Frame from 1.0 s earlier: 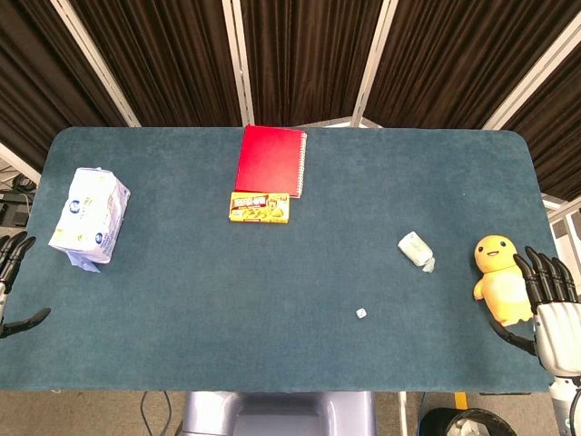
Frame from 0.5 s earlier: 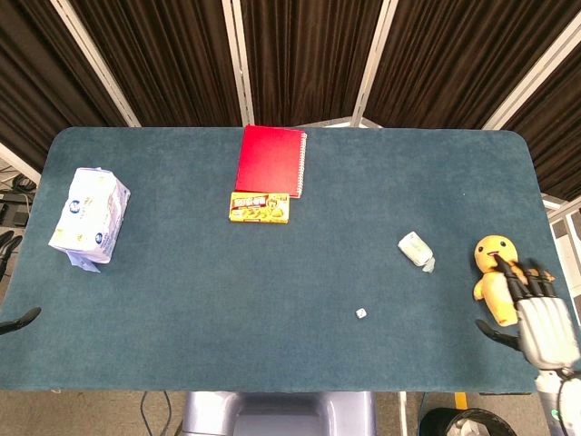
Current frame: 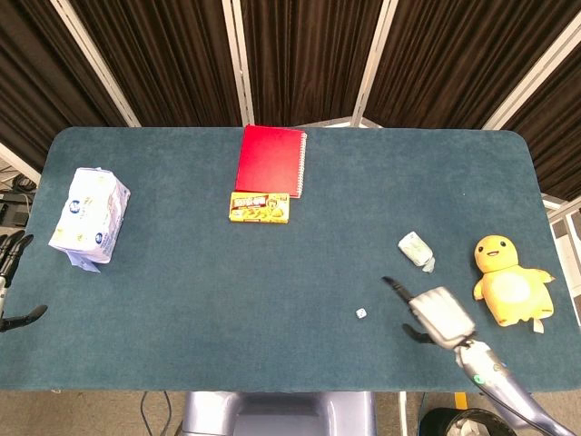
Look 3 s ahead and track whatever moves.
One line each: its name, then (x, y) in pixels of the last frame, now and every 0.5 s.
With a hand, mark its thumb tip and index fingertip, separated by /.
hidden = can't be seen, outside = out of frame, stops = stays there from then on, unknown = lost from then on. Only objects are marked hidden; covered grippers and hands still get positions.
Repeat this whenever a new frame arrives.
right robot hand: (404, 325)/(383, 278) (377, 343)/(350, 302) (382, 351)/(358, 312) (388, 349)/(364, 310) (395, 346)/(372, 306) (405, 328)/(387, 285) (416, 307)/(401, 260)

